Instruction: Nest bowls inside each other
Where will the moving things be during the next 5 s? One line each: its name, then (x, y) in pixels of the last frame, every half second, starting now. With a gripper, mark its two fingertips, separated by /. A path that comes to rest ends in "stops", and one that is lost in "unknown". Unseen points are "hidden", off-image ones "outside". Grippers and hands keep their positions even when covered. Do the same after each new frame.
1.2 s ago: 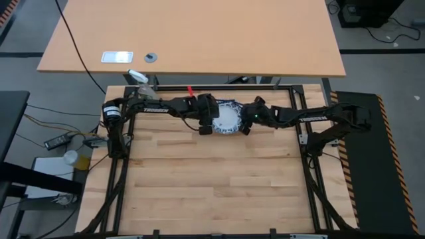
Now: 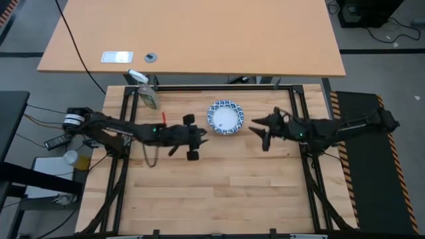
robot's left gripper: (208, 131)/(208, 137) (191, 139)/(192, 146) (174, 142)/(174, 149) (169, 147)/(170, 153) (164, 164)/(163, 167) (158, 173)/(158, 173) (156, 176)/(156, 177) stops
robot's right gripper: (249, 125)/(252, 119) (256, 132)/(259, 126) (260, 139)/(262, 132) (266, 137)/(267, 130) (267, 131)/(270, 125) stops

